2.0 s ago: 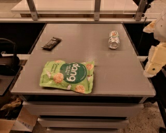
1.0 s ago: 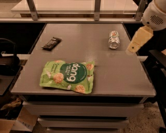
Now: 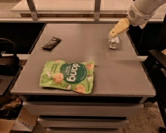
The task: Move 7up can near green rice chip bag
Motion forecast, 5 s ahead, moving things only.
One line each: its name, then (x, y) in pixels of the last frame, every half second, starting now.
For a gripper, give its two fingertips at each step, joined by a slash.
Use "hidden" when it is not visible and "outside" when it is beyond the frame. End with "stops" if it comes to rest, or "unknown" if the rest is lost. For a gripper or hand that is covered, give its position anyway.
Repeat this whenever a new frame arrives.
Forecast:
silver 7up can: (114, 40) (114, 40) (114, 40) (114, 40) (114, 40) (114, 40) (111, 39) (108, 37) (106, 36) stops
robot gripper with yellow fingers: (110, 37)/(142, 28) (106, 36)/(138, 30) (103, 34)/(136, 31) (100, 33)/(134, 32) (96, 34)/(129, 34) (92, 35)/(124, 36) (91, 39)/(119, 42) (98, 44)/(113, 45) (98, 44)/(110, 46) (97, 44)/(108, 45) (98, 43)/(109, 45)

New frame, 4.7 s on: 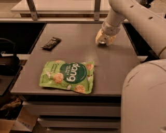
silver 7up can: (105, 35) (107, 35) (108, 35) (108, 36) (108, 36) (107, 36) (105, 35) (106, 34) (104, 32) (99, 31) (90, 33)
robot gripper with yellow fingers: (97, 44)/(108, 45) (98, 44)/(110, 45) (100, 44)/(112, 45) (93, 41)/(121, 42) (90, 38)/(122, 40) (92, 37)/(119, 40) (96, 38)/(111, 40) (97, 37)/(111, 38) (95, 35)/(110, 36) (90, 34)/(105, 34) (80, 37)/(96, 37)

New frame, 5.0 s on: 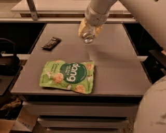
silver 7up can: (90, 33) (88, 35) (83, 40) (76, 46) (73, 50) (72, 51) (72, 52) (74, 51) (77, 50) (81, 48) (81, 47)
robot gripper with yellow fingers: (80, 37)/(96, 37) (79, 39)/(95, 38) (76, 45)/(91, 41) (73, 53)/(85, 47) (70, 58)/(82, 50) (69, 59)/(80, 51) (69, 59)/(80, 51) (65, 59)/(85, 48) (61, 58)/(91, 45) (61, 57)/(92, 44) (60, 57)/(91, 43)

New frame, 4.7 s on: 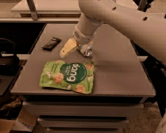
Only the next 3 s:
silver 7up can: (82, 47) (81, 48) (80, 48) (78, 49) (77, 49) (78, 49) (81, 48)
robot gripper with yellow fingers: (62, 57)/(92, 43) (60, 57)/(91, 43) (57, 59)/(88, 44) (53, 60)/(85, 45) (50, 60)/(82, 44) (53, 53)/(86, 37) (55, 47)/(89, 31)

